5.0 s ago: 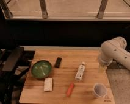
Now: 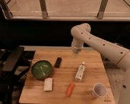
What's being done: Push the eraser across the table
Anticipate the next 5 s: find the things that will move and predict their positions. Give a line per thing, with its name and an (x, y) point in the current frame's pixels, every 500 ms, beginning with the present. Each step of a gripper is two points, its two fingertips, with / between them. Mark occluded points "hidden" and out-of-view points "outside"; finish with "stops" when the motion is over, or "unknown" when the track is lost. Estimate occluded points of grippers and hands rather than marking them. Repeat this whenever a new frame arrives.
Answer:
robot's right gripper: (74, 61)/(73, 58) (72, 60)/(71, 57) (70, 60)/(68, 57) (67, 59)/(66, 56) (66, 58)/(64, 56) (64, 58)/(63, 55) (63, 58)/(62, 56) (64, 62)/(62, 59) (63, 64)/(62, 62) (62, 64)/(61, 62) (61, 64)/(59, 62)

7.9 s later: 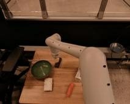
black eraser: (58, 63) (57, 63) (57, 63) (56, 63) (56, 63) stops
robot's right gripper: (57, 65)/(56, 63) (61, 66)/(60, 64) (63, 68)/(62, 66) (62, 69)/(61, 66) (59, 68)/(58, 66) (58, 67)/(57, 65) (58, 66)/(56, 64) (57, 65)/(56, 63) (60, 64)/(59, 62) (62, 66)/(61, 64) (61, 66)/(60, 64)

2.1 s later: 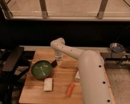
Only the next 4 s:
robot's right gripper: (59, 68)/(58, 66) (58, 67)/(57, 65) (57, 66)/(56, 64) (57, 65)/(56, 63) (61, 64)/(60, 62) (62, 66)/(61, 64) (60, 66)/(60, 63) (59, 65)/(59, 63) (59, 64)/(58, 62)

